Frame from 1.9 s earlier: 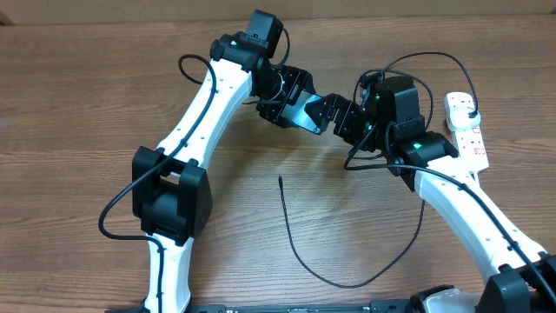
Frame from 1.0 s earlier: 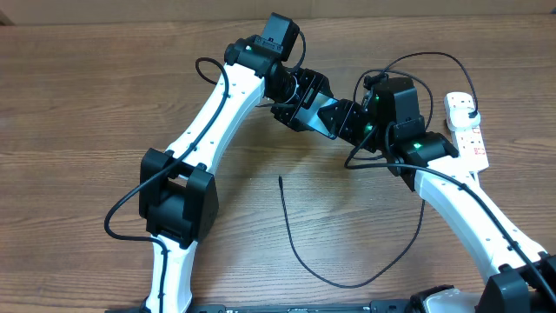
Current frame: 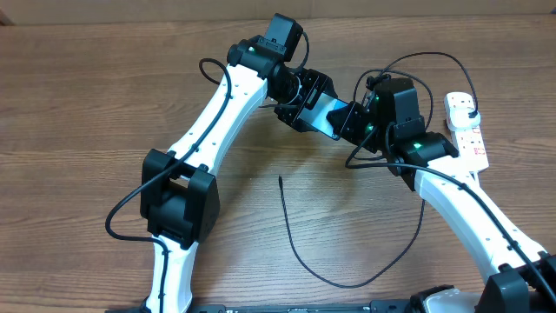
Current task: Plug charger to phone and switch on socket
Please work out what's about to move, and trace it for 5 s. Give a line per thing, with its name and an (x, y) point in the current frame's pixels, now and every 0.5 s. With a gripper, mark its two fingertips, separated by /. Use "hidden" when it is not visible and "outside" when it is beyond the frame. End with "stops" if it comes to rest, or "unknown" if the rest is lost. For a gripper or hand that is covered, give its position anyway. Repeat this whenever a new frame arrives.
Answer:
blue-screen smartphone: (322, 114) (326, 117) (332, 110) (330, 96) (321, 80) (313, 79) (309, 71) stops
robot's left gripper: (319, 126)/(335, 97) (317, 131)/(340, 93) (305, 121)/(328, 83) (290, 103)/(315, 65) (291, 94)/(317, 57) (286, 86)/(312, 50) (288, 85)/(308, 46) (294, 83)/(308, 51) (300, 74)/(306, 60) (302, 68)/(304, 63) (303, 67)/(303, 66)
robot's right gripper: (331, 117)/(331, 117) (330, 117)/(330, 117) (334, 113)/(334, 114) (342, 104)/(342, 104) (330, 85)/(330, 85) (322, 85)/(322, 85) (317, 77)/(317, 77) (317, 77)/(317, 77) (316, 79)/(316, 79) (315, 80)/(315, 80) (316, 76)/(314, 83)

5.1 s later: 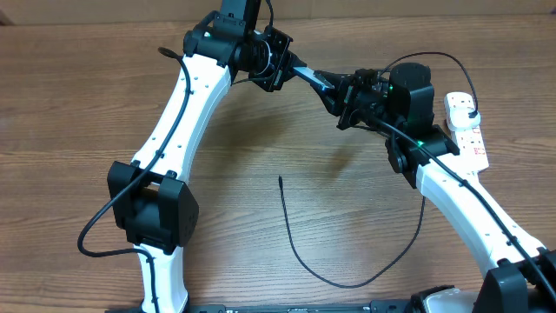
blue-screen smartphone: (308, 76) (313, 79) (283, 74) (258, 72) (253, 79) (248, 81) (244, 79) (242, 78) stops
robot's left gripper: (303, 67)/(303, 66) (302, 68)/(303, 67) (277, 59)/(277, 58) (260, 56)/(261, 56) (263, 65)/(264, 65) (256, 63)/(257, 63) stops
robot's right gripper: (316, 76)/(314, 83) (321, 55)/(309, 100) (321, 61)/(319, 103) (323, 101)/(341, 133) (315, 139)/(349, 151) (293, 163)/(332, 162) (294, 168)/(335, 165) (284, 167)/(326, 163) (268, 187)/(306, 180) (269, 196)/(298, 190) (271, 193)/(293, 188)

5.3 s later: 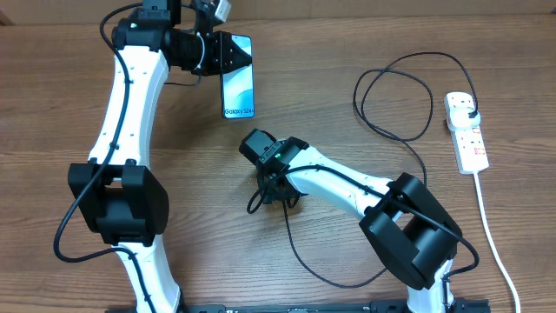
blue-screen smartphone: (236, 76) (232, 73) (232, 73) (232, 73) (232, 65) (212, 51) (210, 39) (209, 24) (211, 12) (213, 11) (218, 11)
black charger cable: (383, 158) (383, 158) (383, 158) (383, 158) (379, 152) (373, 143) (370, 137) (369, 133) (367, 130) stops
robot's left gripper: (247, 59)/(247, 59) (242, 56)/(243, 56) (242, 56)/(243, 56) (243, 56)/(244, 56) (245, 50)/(245, 50) (219, 28)/(219, 28) (218, 14)/(218, 14) outside outside outside outside
robot's right gripper: (271, 194)/(293, 189) (273, 194)/(289, 190) (279, 193)/(284, 192) (284, 189)/(285, 189) (277, 174)/(277, 174) (258, 128)/(258, 128) (252, 109)/(252, 109) (250, 98)/(250, 98) (247, 85)/(247, 85) (246, 77)/(246, 77) (245, 74)/(245, 74)

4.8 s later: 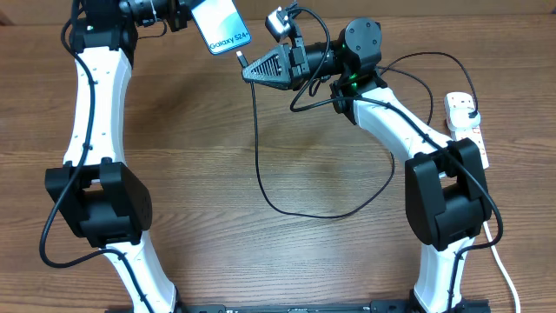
blue-screen smartphone: (215, 10) (223, 12) (223, 13) (222, 14) (223, 14) (225, 13) (234, 20) (239, 27) (232, 32) (224, 36) (252, 60)
black charger cable: (366, 127) (366, 127) (366, 127) (366, 127) (365, 127) (365, 126) (364, 128) (364, 129) (361, 130) (359, 132) (361, 138)
robot's left gripper: outside outside outside outside outside outside outside outside outside (215, 2)/(215, 2) (264, 47)/(265, 46)
robot's right gripper: (245, 74)/(245, 74) (245, 74)/(245, 74) (246, 76)/(246, 76) (245, 75)/(245, 75) (245, 75)/(245, 75) (245, 73)/(245, 73) (244, 79)/(244, 79) (244, 60)/(242, 76) (257, 58)/(259, 79) (291, 89)/(309, 114) (306, 99)/(333, 114)

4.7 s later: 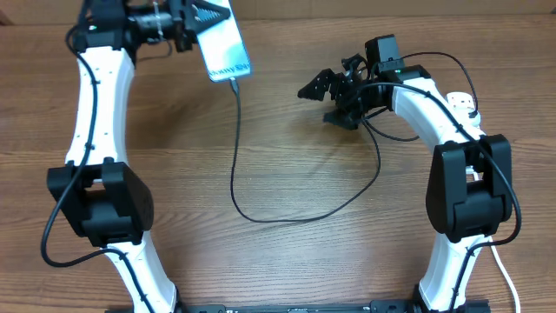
blue-screen smartphone: (222, 38) (272, 74) (285, 98) (301, 110) (301, 118) (300, 121) (303, 123) (307, 127) stops
black charger cable: (358, 132) (363, 142) (368, 148) (372, 151) (373, 153) stops
robot's left gripper: (232, 19)/(233, 19) (287, 58)/(287, 58) (294, 84)/(294, 83) (312, 98)/(312, 98) (309, 107)/(309, 107) (306, 108)/(306, 108) (309, 110)/(309, 109) (312, 114)/(312, 114) (312, 116)/(315, 114) (310, 117)/(321, 111) (310, 118)/(321, 112)
robot's right gripper: (302, 97)/(325, 117) (312, 100)/(341, 114) (350, 89)/(377, 107) (339, 80)/(359, 93) (339, 80)/(359, 92) (339, 83)/(359, 97) stops

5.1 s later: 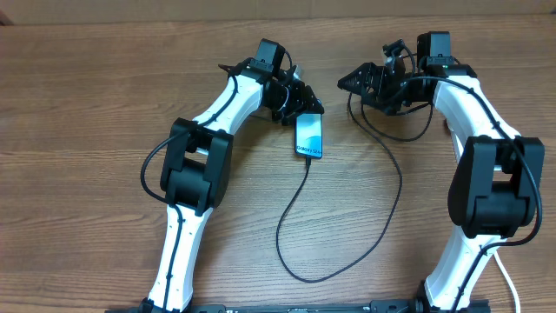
robot's left gripper: (309, 119)/(323, 111) (297, 122)/(323, 106) (278, 125)/(310, 110) (247, 119)/(283, 111) (240, 102)/(278, 96) (242, 74)/(290, 71) stops
robot's right gripper: (340, 85)/(361, 99) (340, 85)/(361, 99) (340, 85)/(361, 99) (340, 85)/(361, 99) (340, 86)/(361, 102) (341, 89)/(362, 106) (373, 78)/(403, 101) (445, 70)/(473, 101) (515, 80)/(539, 111) (506, 89)/(531, 118) (496, 95)/(522, 122)

